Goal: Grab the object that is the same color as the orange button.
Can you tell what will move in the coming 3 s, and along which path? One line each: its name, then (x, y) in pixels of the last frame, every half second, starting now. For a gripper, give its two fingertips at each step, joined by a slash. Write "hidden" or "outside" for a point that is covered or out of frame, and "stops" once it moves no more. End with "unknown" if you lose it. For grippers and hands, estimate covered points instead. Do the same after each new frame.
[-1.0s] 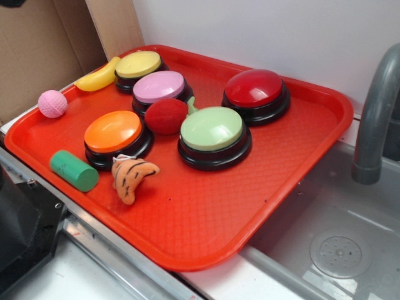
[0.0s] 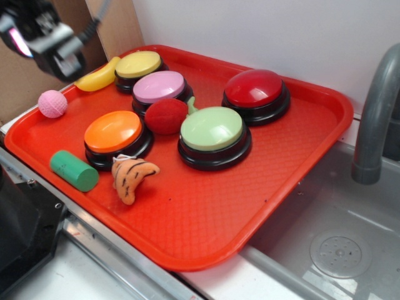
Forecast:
orange plush croissant: (132, 178) (132, 178) (132, 178) (130, 177) (128, 176) (104, 126) (74, 84)
robot's right gripper: (48, 59)/(81, 74) (97, 121)/(137, 143) (107, 156)/(153, 177) (115, 179)/(160, 197) (119, 180)/(145, 190) (102, 130)/(124, 137) (55, 77)/(75, 78)

